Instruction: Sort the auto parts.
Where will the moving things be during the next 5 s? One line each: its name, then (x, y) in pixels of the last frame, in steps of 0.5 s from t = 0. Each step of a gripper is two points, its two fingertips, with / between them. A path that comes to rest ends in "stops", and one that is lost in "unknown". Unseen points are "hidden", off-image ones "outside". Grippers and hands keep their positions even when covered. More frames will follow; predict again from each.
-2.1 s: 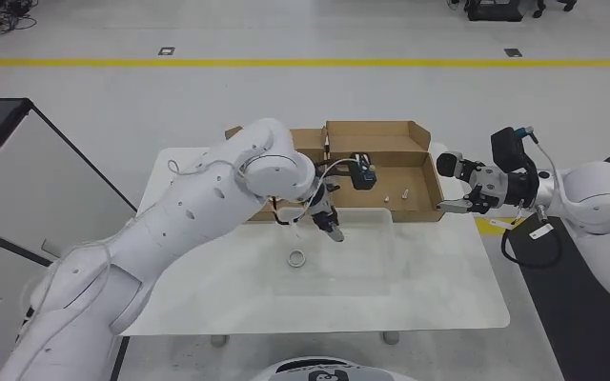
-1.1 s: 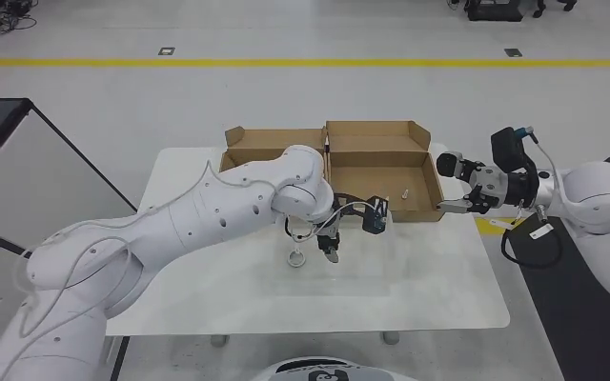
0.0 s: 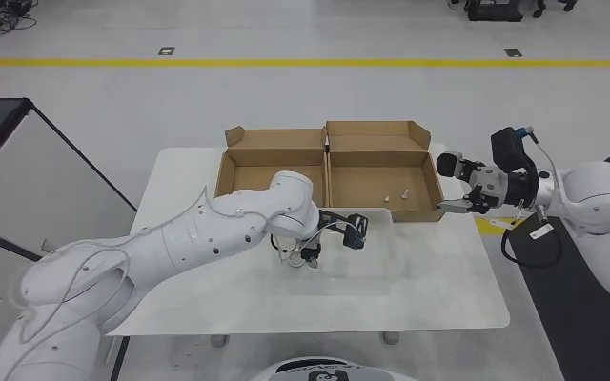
robot's left gripper: (324, 215)/(312, 269) (323, 217)/(311, 269) (322, 219)/(309, 271) (322, 220)/(310, 269) (311, 231)/(305, 257) (307, 234)/(303, 260) (309, 235)/(305, 260) (302, 235)/(298, 260) (300, 237)/(297, 260) (305, 237)/(301, 258) (305, 240)/(302, 257)

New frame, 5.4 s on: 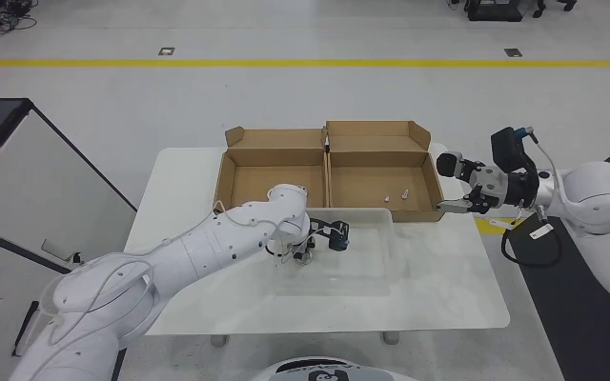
silver metal ring: (302, 256) (310, 247) (311, 249) (319, 247) (304, 218) (292, 196) (288, 189) (287, 189) (260, 200) (213, 201) (199, 202)
robot's left gripper: (304, 249)/(303, 250) (311, 239)/(310, 240) (313, 238)/(313, 239) (321, 237)/(321, 238) (315, 204)/(315, 205) (295, 193)/(295, 194) (290, 170)/(290, 171) (293, 175)/(293, 177) (270, 181)/(270, 183) (225, 179)/(224, 181) (244, 187)/(244, 188)

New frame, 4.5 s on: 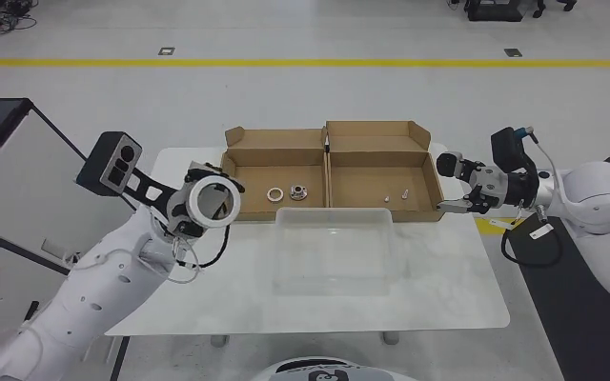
silver metal ring: (213, 201) (199, 202) (185, 203) (203, 195) (184, 190) (173, 188) (197, 182) (271, 166) (320, 150) (299, 147) (277, 157)
robot's left gripper: (225, 179)/(224, 181) (244, 187)/(244, 188) (197, 178)/(196, 180) (210, 174)/(210, 176) (194, 168)/(194, 170) (182, 164)/(182, 166) (205, 162)/(205, 164) (298, 166)/(298, 167) (322, 138)/(322, 139) (298, 139)/(298, 140) (277, 151)/(277, 151)

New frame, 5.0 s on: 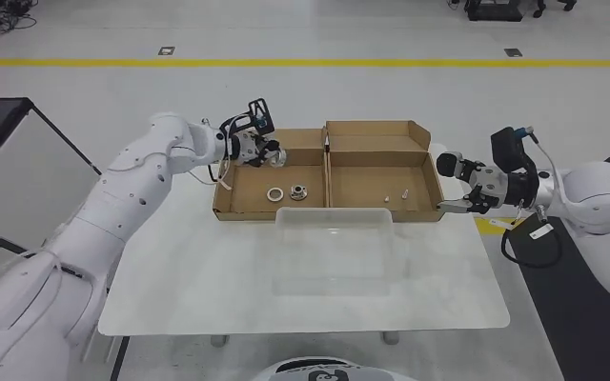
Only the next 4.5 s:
silver metal ring: (277, 157) (261, 168) (252, 180) (251, 185) (251, 189) stops
robot's left gripper: (277, 151)/(277, 151) (258, 163)/(258, 164) (252, 176)/(252, 177) (252, 180)/(252, 181) (252, 179)/(252, 192) (250, 151)/(254, 191) (278, 130)/(283, 179) (277, 125)/(278, 185) (239, 133)/(241, 205) (236, 133)/(238, 207)

